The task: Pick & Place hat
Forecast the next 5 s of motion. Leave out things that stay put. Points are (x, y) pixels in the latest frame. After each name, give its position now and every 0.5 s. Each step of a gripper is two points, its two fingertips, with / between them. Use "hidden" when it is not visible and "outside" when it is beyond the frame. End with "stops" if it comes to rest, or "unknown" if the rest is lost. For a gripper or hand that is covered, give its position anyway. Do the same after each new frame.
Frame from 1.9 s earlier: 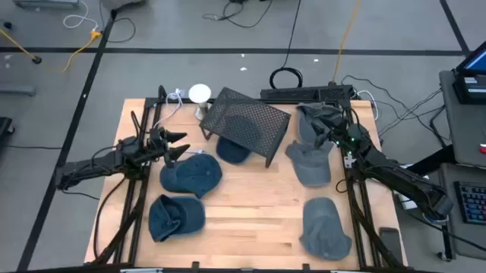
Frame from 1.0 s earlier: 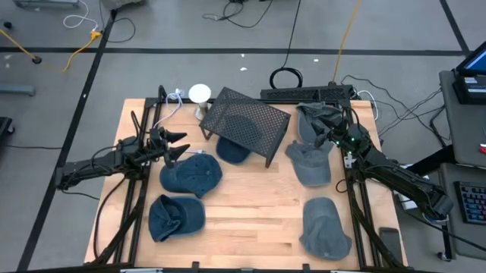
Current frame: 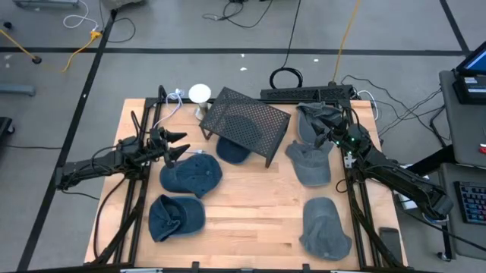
robot's left gripper: (188, 135)/(191, 146) (187, 133)/(191, 145) (187, 133)/(190, 144) (179, 130)/(183, 141) (182, 139)/(186, 150) (183, 149)/(187, 161) (186, 170)/(191, 183) (175, 193)/(179, 210) (162, 207)/(165, 226) (161, 209)/(163, 229) (172, 216)/(176, 235)

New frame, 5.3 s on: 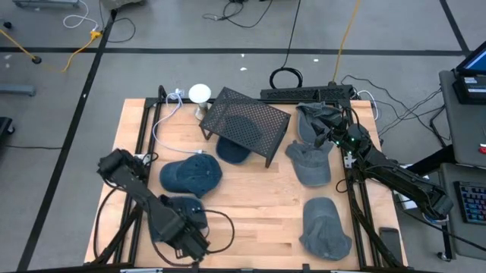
blue baseball cap: (176, 217) (176, 217) (176, 217) (177, 217) (178, 218) (188, 191) (194, 152) (197, 117) (196, 97) (201, 85) (213, 79)
robot's left gripper: (177, 218)/(181, 236) (182, 222)/(184, 240) (186, 221)/(188, 236) (186, 226)/(186, 228) (185, 226)/(185, 226) (196, 197)/(196, 198) (194, 143)/(194, 143) (183, 112)/(184, 113) (177, 102)/(177, 102) (176, 96)/(176, 96) (194, 91)/(194, 91)
robot's right gripper: (311, 123)/(318, 118) (311, 123)/(318, 118) (311, 123)/(318, 118) (311, 123)/(318, 118) (311, 123)/(318, 118) (311, 123)/(318, 118) (311, 122)/(318, 118) (305, 129)/(308, 124) (315, 111)/(317, 108) (311, 94)/(310, 95) (273, 89)/(274, 91)

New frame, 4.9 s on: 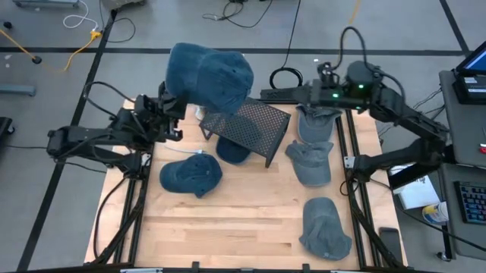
blue baseball cap: (210, 78) (223, 81) (225, 83) (238, 95) (259, 105) (262, 101) (238, 91) (225, 87) (222, 94) (222, 104) (222, 107)
robot's left gripper: (189, 91)/(189, 91) (204, 93)/(204, 93) (202, 91)/(202, 91) (220, 98)/(219, 103) (235, 127)/(235, 133) (224, 147)/(221, 152) (208, 146)/(203, 152) (199, 144)/(193, 150) stops
robot's right gripper: (280, 91)/(281, 93) (253, 92)/(255, 94) (256, 97)/(256, 97) (266, 93)/(266, 93) (275, 88)/(275, 88) (265, 88)/(265, 88) (238, 77)/(238, 77) (220, 73)/(221, 73) (215, 82)/(215, 81) (218, 94)/(218, 93) (223, 99)/(223, 98)

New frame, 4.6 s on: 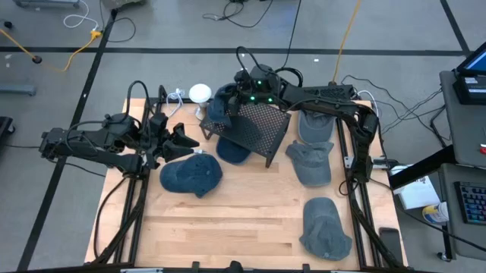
blue baseball cap: (222, 105) (222, 108) (222, 110) (222, 111) (227, 113) (230, 114) stops
robot's left gripper: (200, 145)/(194, 151) (200, 145)/(194, 152) (200, 145)/(195, 152) (200, 144)/(195, 151) (200, 144)/(195, 151) (202, 139)/(198, 146) (202, 138)/(198, 145) (204, 141)/(202, 146) (200, 151)/(203, 149) (187, 170)/(194, 172) (179, 175)/(182, 184)
robot's right gripper: (219, 95)/(220, 95) (224, 99)/(224, 99) (227, 101)/(227, 101) (229, 107)/(236, 103) (236, 103)/(242, 96) (256, 127)/(261, 118) (245, 124)/(249, 114) (259, 139)/(263, 130) (264, 143)/(267, 133) stops

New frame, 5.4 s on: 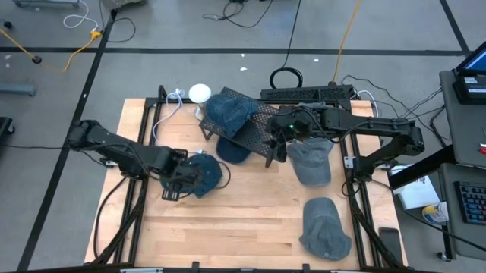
blue baseball cap: (192, 174) (194, 174) (196, 172) (195, 168) (196, 157) (200, 149) (211, 146) (225, 138) (230, 133) (228, 133) (232, 137)
robot's left gripper: (179, 173)/(178, 183) (183, 169)/(181, 178) (189, 177)/(186, 185) (185, 181)/(185, 181) (183, 168)/(183, 168) (188, 162)/(188, 162) (193, 162)/(193, 162) (210, 146)/(210, 146) (219, 144)/(219, 144) stops
robot's right gripper: (262, 142)/(264, 131) (261, 142)/(264, 131) (261, 142)/(263, 131) (259, 145)/(262, 134) (263, 135)/(268, 128) (268, 128)/(271, 126) (269, 124)/(272, 124) (262, 127)/(265, 129) (246, 132)/(251, 135) (239, 132)/(243, 135) (242, 131)/(242, 131)

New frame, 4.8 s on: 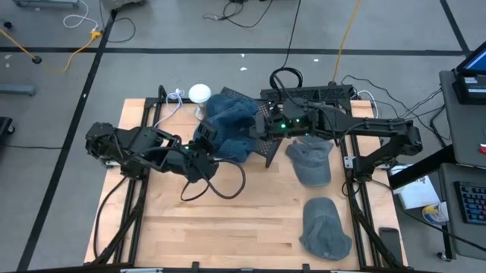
blue baseball cap: (228, 133) (238, 141) (268, 120) (286, 106) (259, 84) (226, 63) (219, 73) (221, 88) (225, 100) (227, 108) (229, 109)
robot's left gripper: (221, 148)/(221, 148) (221, 146)/(221, 150) (220, 140)/(226, 153) (225, 144)/(233, 155) (207, 115)/(213, 126) (185, 93)/(190, 106) (174, 82)/(179, 93) (173, 81)/(179, 93) (173, 82)/(179, 92) (183, 84)/(188, 94) (185, 84)/(192, 96)
robot's right gripper: (241, 133)/(241, 133) (251, 122)/(251, 122) (278, 104)/(278, 104) (285, 95)/(285, 95) (256, 68)/(256, 68) (225, 43)/(225, 43) (215, 46)/(215, 46) (213, 72)/(213, 72) (231, 85)/(231, 85) (234, 107)/(235, 107) (235, 112)/(241, 112)

